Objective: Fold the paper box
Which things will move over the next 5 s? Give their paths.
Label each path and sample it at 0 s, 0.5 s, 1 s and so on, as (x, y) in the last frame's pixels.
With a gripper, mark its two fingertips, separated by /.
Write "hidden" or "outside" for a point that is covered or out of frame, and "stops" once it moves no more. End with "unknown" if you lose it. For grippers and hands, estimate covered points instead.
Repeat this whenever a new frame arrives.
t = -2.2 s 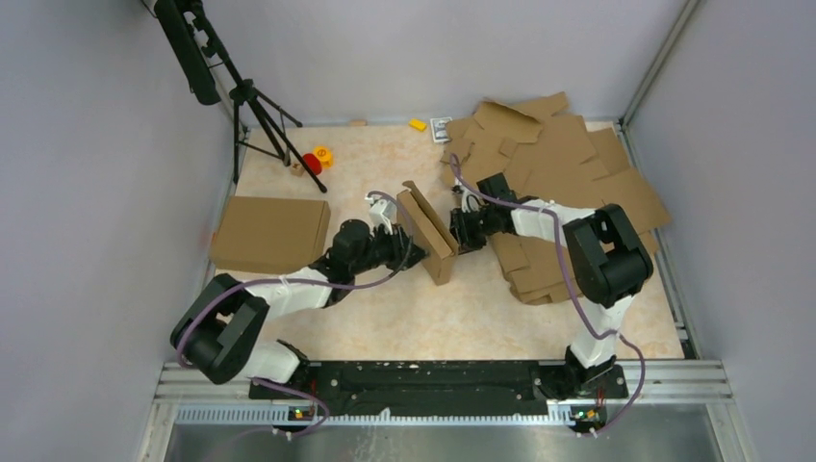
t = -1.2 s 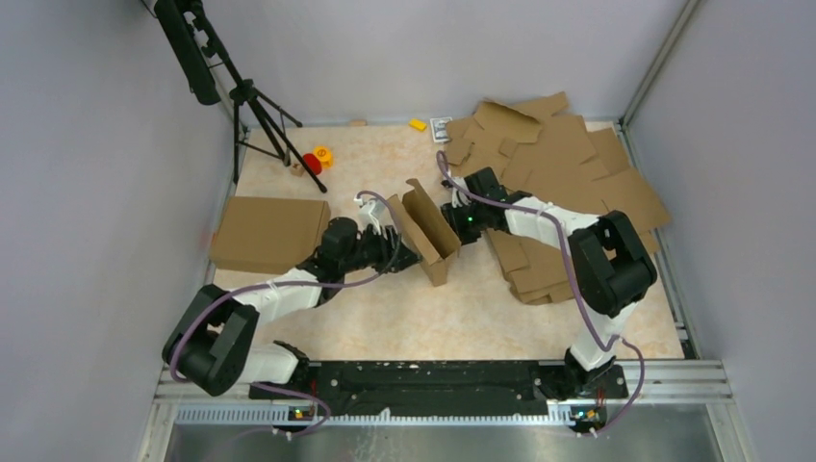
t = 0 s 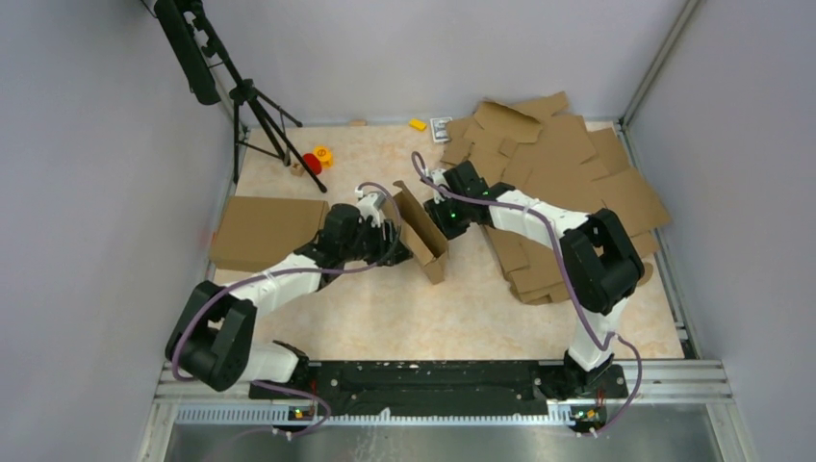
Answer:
brown cardboard box: (417, 232) (415, 237) (413, 242) (412, 247) (410, 248) (409, 249) (408, 249) (409, 250) (415, 249) (422, 248) (429, 251)
robot's left gripper: (400, 253)/(412, 254) (408, 251)/(422, 253) (406, 255)/(422, 256) (406, 267)/(419, 266) (399, 252)/(414, 254) (398, 257)/(410, 256) (400, 255)/(411, 254) (402, 255)/(413, 255) (407, 255)/(416, 255) (414, 254)/(422, 254) (422, 251)/(428, 250)
robot's right gripper: (429, 242)/(436, 239) (425, 246)/(432, 242) (423, 248)/(429, 244) (420, 255)/(426, 252) (418, 255)/(424, 252) (418, 251)/(424, 248) (424, 253)/(430, 250) (424, 251)/(429, 249) (423, 254)/(429, 252) (422, 257)/(431, 255) (418, 261)/(436, 254)

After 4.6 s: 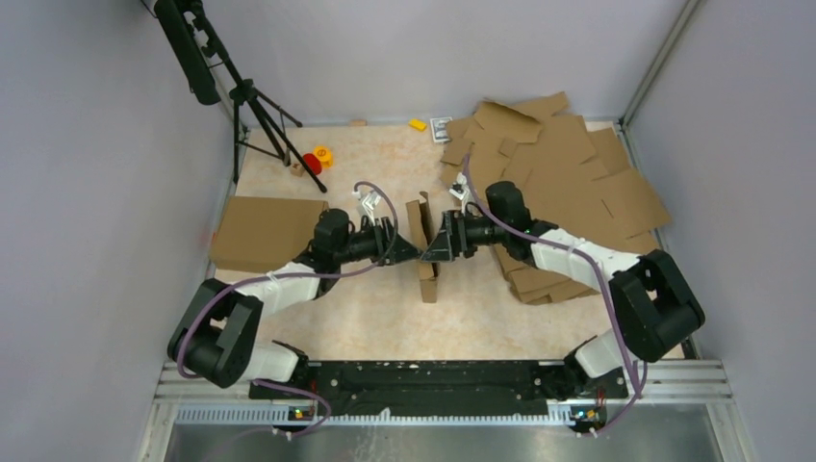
brown cardboard box: (423, 248) (431, 253) (440, 260) (445, 260) (458, 259) (461, 263) (459, 258) (450, 266) (446, 268) stops
robot's left gripper: (416, 252)/(423, 252) (424, 249)/(430, 248) (431, 247)/(436, 246) (432, 263)/(436, 261) (435, 267)/(440, 266) (399, 242)/(412, 250) (396, 228)/(410, 254) (413, 231)/(416, 265) (423, 253)/(420, 272) (423, 259)/(421, 270) (425, 262)/(423, 272)
robot's right gripper: (420, 259)/(433, 255) (418, 267)/(436, 258) (429, 267)/(454, 258) (436, 252)/(460, 254) (452, 254)/(464, 253) (454, 258)/(460, 253) (456, 255)/(461, 247) (446, 271)/(449, 261) (438, 276)/(440, 267) (436, 272)/(440, 262) (432, 278)/(446, 250)

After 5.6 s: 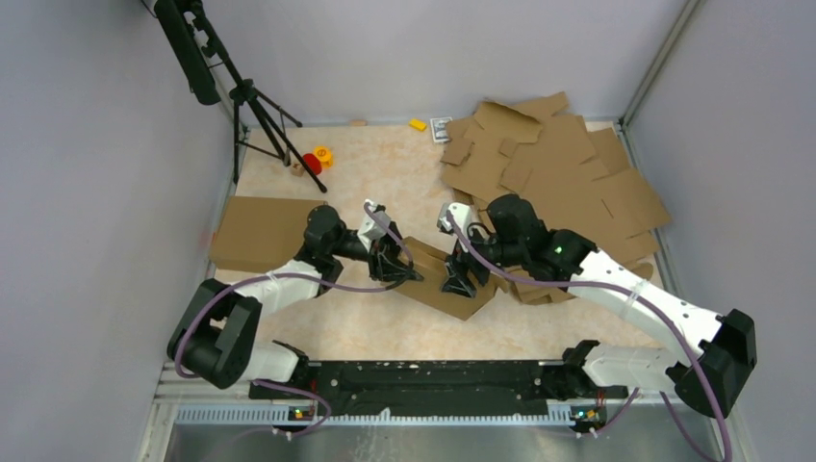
brown cardboard box: (445, 278) (455, 277) (465, 280) (469, 289) (468, 287) (465, 289) stops
robot's left gripper: (427, 265)/(424, 276) (425, 253)/(422, 277) (387, 230)/(409, 255) (396, 214)/(416, 233) (416, 236)/(424, 248) (423, 242)/(429, 253) (422, 238)/(427, 244) (421, 248)/(425, 254) stops
robot's right gripper: (440, 287)/(448, 264) (446, 277)/(450, 268) (462, 280)/(468, 272) (465, 288)/(471, 280) (462, 285)/(468, 277) (459, 287)/(464, 279) stops

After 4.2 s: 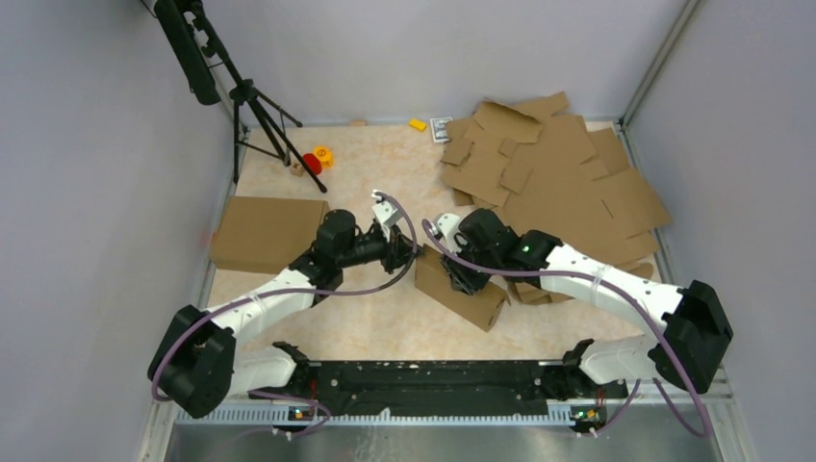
robot's left gripper: (424, 249)/(424, 250) (421, 249)/(421, 249) (421, 251)/(421, 251) (421, 251)/(421, 251) (411, 234)/(420, 244) (424, 236)/(426, 239) (424, 243)/(424, 243) stops

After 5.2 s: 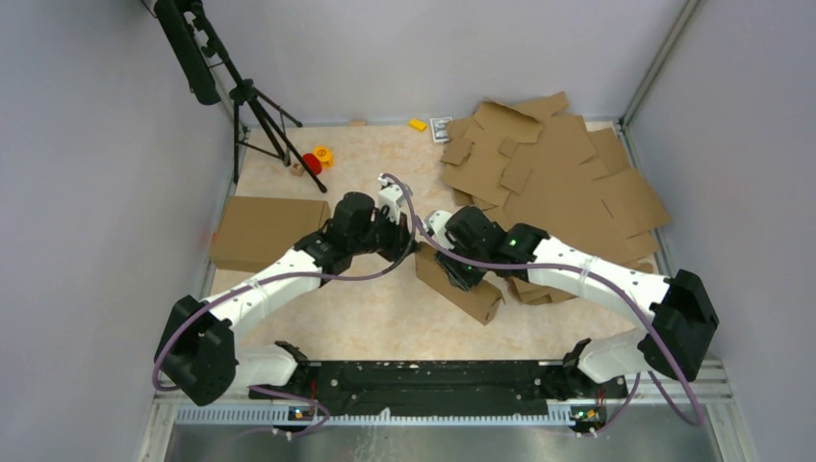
robot's right gripper: (453, 281)/(459, 273) (448, 286)/(463, 266) (438, 263)/(445, 255) (438, 261)/(439, 261) (438, 262)/(438, 262) (437, 263)/(437, 263) (437, 263)/(437, 263) (438, 263)/(438, 263) (436, 280)/(454, 258) (449, 297)/(466, 277) (456, 295)/(463, 284)

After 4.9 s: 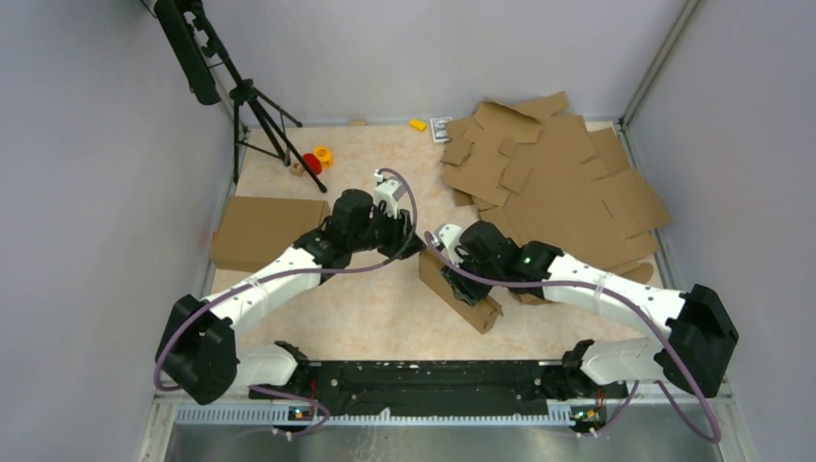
brown cardboard box: (459, 291) (458, 291) (454, 292) (454, 292) (455, 291) (455, 291) (454, 294) (454, 295) (446, 284) (445, 275) (446, 269)
robot's left gripper: (415, 241)/(424, 245) (414, 238)/(424, 243) (416, 225)/(425, 231) (408, 241)/(417, 249) (403, 245)/(417, 257) (424, 254)/(431, 271) (430, 259)/(434, 279) (444, 267)/(439, 291) (439, 273)/(437, 284) (437, 265)/(437, 275) (436, 259)/(437, 270)
robot's right gripper: (456, 295)/(464, 284) (456, 295)/(462, 285) (455, 296)/(459, 287) (455, 296)/(460, 287) (448, 292)/(459, 275) (449, 292)/(461, 273) (459, 303)/(473, 283) (462, 299)/(468, 290) (453, 294)/(462, 278) (473, 276)/(488, 261) (494, 256)/(503, 251)

